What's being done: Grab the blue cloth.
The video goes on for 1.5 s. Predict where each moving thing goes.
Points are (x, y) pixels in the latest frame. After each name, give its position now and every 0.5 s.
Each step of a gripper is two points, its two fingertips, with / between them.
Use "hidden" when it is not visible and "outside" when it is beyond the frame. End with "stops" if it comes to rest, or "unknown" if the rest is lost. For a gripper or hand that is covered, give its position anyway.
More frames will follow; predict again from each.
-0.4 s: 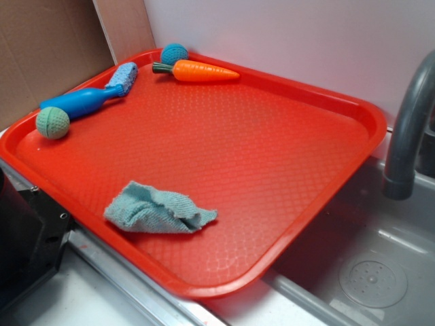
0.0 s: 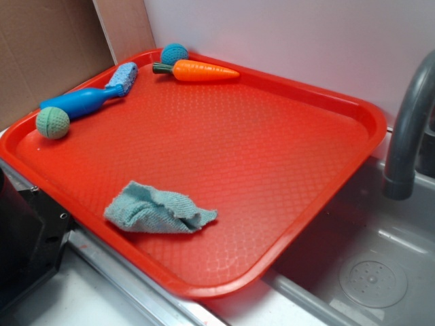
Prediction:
robot's right gripper: outside (121, 105)/(135, 142) (149, 180)/(155, 219) (164, 208)/(166, 237)

